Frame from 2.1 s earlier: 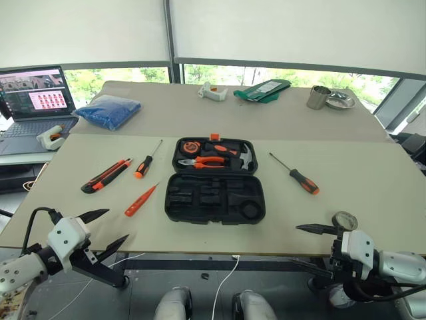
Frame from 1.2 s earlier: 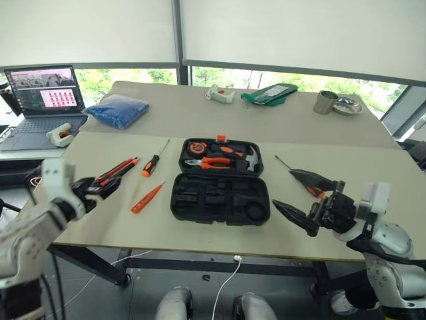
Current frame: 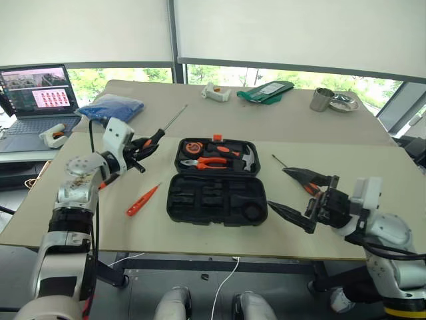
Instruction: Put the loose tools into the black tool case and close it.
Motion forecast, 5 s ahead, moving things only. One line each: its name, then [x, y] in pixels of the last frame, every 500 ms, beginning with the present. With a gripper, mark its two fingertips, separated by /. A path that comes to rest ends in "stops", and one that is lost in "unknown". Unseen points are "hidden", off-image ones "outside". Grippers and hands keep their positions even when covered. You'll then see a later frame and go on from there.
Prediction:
small black and orange screwdriver: [162, 131] [209, 179] [211, 181] [215, 181] [216, 182] [213, 184] stops
left gripper: [150, 139]/[158, 145] [196, 176]/[198, 183] [203, 177]/[204, 184] [210, 176]/[211, 182] [217, 178]/[218, 183] [219, 181]/[220, 186] [204, 174]/[208, 186] [165, 171]/[175, 196] [169, 170]/[179, 194] [173, 169]/[183, 192] [178, 169]/[187, 194]
right gripper: [282, 169]/[267, 201] [291, 175]/[278, 203] [289, 181]/[278, 209] [286, 183]/[276, 209] [286, 176]/[274, 200] [287, 178]/[274, 200] [324, 187]/[304, 203] [379, 222]/[351, 232] [352, 207]/[328, 217] [325, 192]/[305, 202] [309, 182]/[293, 190]

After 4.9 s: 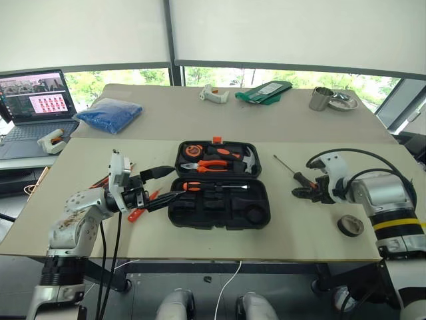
large black and orange screwdriver: [300, 178] [298, 171] [230, 188] [228, 189] [232, 189] [230, 193] stops
left gripper: [176, 168]/[186, 191] [186, 175]/[191, 206] [155, 175]/[166, 200] [156, 180]/[168, 205] [156, 180]/[168, 205] [155, 180]/[166, 205] [154, 181]/[166, 207] [157, 181]/[170, 207] [105, 192]/[126, 211] [52, 229]/[80, 237] [104, 209]/[124, 219]
right gripper: [309, 183]/[292, 192] [308, 179]/[300, 184] [245, 182]/[242, 191] [242, 185]/[240, 193] [247, 185]/[245, 193] [246, 187]/[245, 197] [223, 186]/[221, 190] [222, 188]/[220, 192] [248, 170]/[242, 185] [292, 205]/[286, 239] [268, 186]/[263, 222]

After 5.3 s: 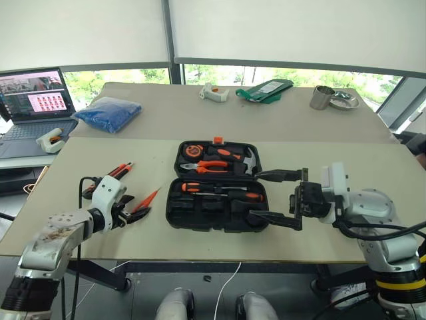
orange voltage tester pen: [143, 205] [156, 180] [190, 200] [199, 200] [201, 197] [196, 199] [194, 203] [198, 203] [198, 204] [198, 204] [195, 205]
roll of black tape: hidden [355, 229] [352, 227] [351, 226] [351, 226] [348, 225] [347, 225] [349, 226] [350, 226] [350, 226] hidden
left gripper: [134, 197]/[151, 208] [151, 178]/[158, 185] [181, 195]/[185, 203] [191, 195]/[194, 204] [194, 192]/[195, 202] [191, 195]/[192, 203] [193, 191]/[194, 199] [194, 185]/[194, 199] [195, 189]/[195, 200] [197, 196]/[198, 201] [158, 194]/[165, 204]
right gripper: [254, 175]/[249, 212] [273, 177]/[265, 211] [293, 178]/[283, 209] [297, 179]/[286, 209] [294, 175]/[283, 206] [291, 174]/[280, 204] [288, 172]/[277, 202] [287, 174]/[277, 203] [287, 175]/[276, 204] [287, 176]/[276, 205] [283, 181]/[270, 210]

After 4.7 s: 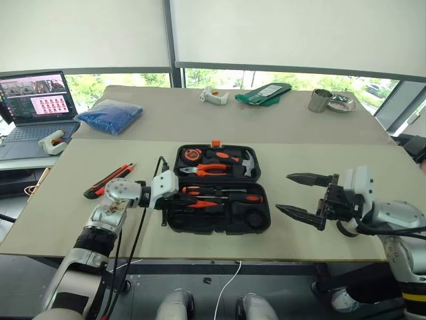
orange and black utility knife: [109, 181] [103, 183] [112, 180] [108, 181] [108, 181] [150, 184] [198, 211] [208, 216] [213, 216] [217, 217] [213, 220]
left gripper: [196, 197]/[198, 201] [123, 194]/[134, 208] [32, 231]/[62, 231] [78, 174]/[102, 176] [102, 175]/[121, 183] [148, 177]/[155, 190] [191, 204]/[192, 219] [200, 210]/[203, 222] [206, 211]/[208, 223] [212, 210]/[215, 225] [216, 207]/[218, 224]
right gripper: [286, 176]/[275, 205] [280, 185]/[267, 214] [279, 197]/[267, 230] [268, 185]/[255, 219] [271, 176]/[254, 208] [285, 186]/[270, 220] [300, 204]/[289, 237] [302, 212]/[292, 246] [302, 213]/[291, 245] [298, 212]/[287, 245] [295, 210]/[283, 242]

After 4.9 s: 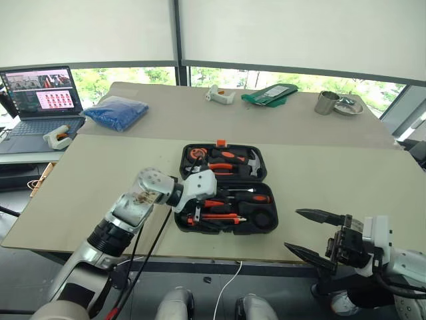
roll of black tape: [355, 229] [355, 229] [355, 229] [355, 229] [354, 229] [352, 226] [353, 227] [352, 226] [352, 222] [354, 219] [349, 219]
left gripper: [218, 207]/[220, 228] [210, 206]/[212, 213] [213, 217]/[215, 221] [213, 209]/[214, 213] [208, 195]/[210, 213] [186, 186]/[191, 215] [187, 190]/[190, 223] [194, 191]/[195, 229] [196, 189]/[199, 227] [199, 190]/[202, 228] [200, 193]/[202, 231]
right gripper: [295, 211]/[284, 243] [294, 208]/[282, 240] [294, 207]/[281, 239] [306, 211]/[292, 240] [340, 221]/[319, 246] [395, 249]/[362, 263] [369, 226]/[345, 245] [354, 222]/[340, 238] [355, 223]/[341, 235] [355, 218]/[340, 232] [346, 217]/[337, 225]

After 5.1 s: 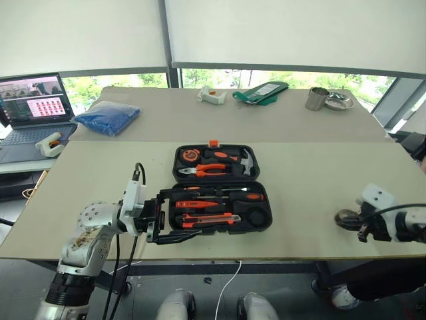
small black and orange screwdriver: [212, 191] [213, 189] [213, 189] [212, 189] [210, 189] [212, 192] [226, 203] [226, 205] [226, 206] [226, 206] [222, 199]
large black and orange screwdriver: [234, 197] [234, 196] [234, 196] [234, 196] [232, 196] [234, 199] [248, 213] [248, 214] [248, 215] [248, 215] [243, 207]
orange voltage tester pen: [199, 205] [200, 203] [200, 203] [199, 204] [196, 204] [198, 207] [211, 218] [211, 220] [210, 221] [210, 221] [207, 211]
orange and black utility knife: [208, 221] [209, 219] [209, 219] [208, 220] [206, 220] [208, 223] [221, 237] [222, 239] [222, 241] [222, 241] [216, 229]
roll of black tape: [347, 219] [256, 201] [260, 211] [257, 216] [256, 216] [259, 219] [275, 237] [275, 238] [276, 239] [276, 239] [269, 231]
black tool case: [220, 191] [222, 189] [220, 189] [220, 189] [218, 189] [220, 192] [234, 204] [234, 206] [234, 207] [234, 207] [230, 197]
left gripper: [200, 193]/[202, 231] [196, 189]/[200, 225] [189, 193]/[194, 227] [180, 189]/[185, 213] [160, 177]/[162, 179] [178, 183]/[178, 187] [191, 193]/[191, 196] [187, 183]/[187, 186] [190, 174]/[190, 178] [194, 177]/[194, 181] [191, 169]/[191, 173]
right gripper: [343, 217]/[337, 223] [253, 201]/[247, 209] [257, 210]/[254, 219] [258, 203]/[258, 212] [270, 179]/[269, 181] [260, 183]/[260, 187] [276, 199]/[276, 202] [279, 190]/[279, 193] [270, 177]/[270, 181] [266, 181]/[266, 185] [266, 177]/[266, 181]

